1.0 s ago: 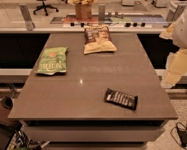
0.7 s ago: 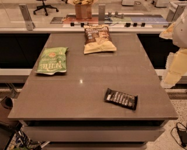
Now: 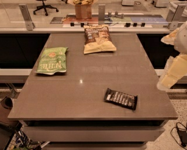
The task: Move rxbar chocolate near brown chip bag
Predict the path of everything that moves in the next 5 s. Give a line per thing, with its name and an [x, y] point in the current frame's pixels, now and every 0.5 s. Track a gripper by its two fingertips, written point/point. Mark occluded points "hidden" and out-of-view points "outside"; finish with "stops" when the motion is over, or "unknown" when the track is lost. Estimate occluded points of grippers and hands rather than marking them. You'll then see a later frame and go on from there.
black RXBAR chocolate bar: [121, 99] [121, 99] [121, 99] [121, 99] [121, 99] [121, 99] [121, 99] [123, 97] [123, 97] [128, 91] [132, 83]
white robot gripper with yellow fingers: [160, 88]/[162, 40] [149, 94]/[157, 51] [139, 101]/[151, 61] [129, 107]/[144, 70] [119, 114]/[137, 79] [114, 110]/[131, 84] [115, 104]/[127, 86] [118, 97]/[124, 88] [118, 96]/[124, 87] [122, 90]/[129, 82] [128, 83]/[134, 75]

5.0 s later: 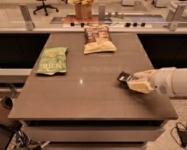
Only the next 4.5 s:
black RXBAR chocolate bar: [132, 83] [136, 74] [138, 64] [137, 55] [134, 47] [132, 46] [129, 44] stops
white robot gripper with yellow fingers: [128, 83]/[134, 75] [131, 74]/[139, 67] [134, 64]/[142, 58] [132, 54]/[141, 50] [129, 47]/[137, 42] [127, 45]/[135, 41] [125, 43]/[132, 40] [123, 42]/[130, 39] [124, 44]/[131, 41] [124, 44]/[131, 41]

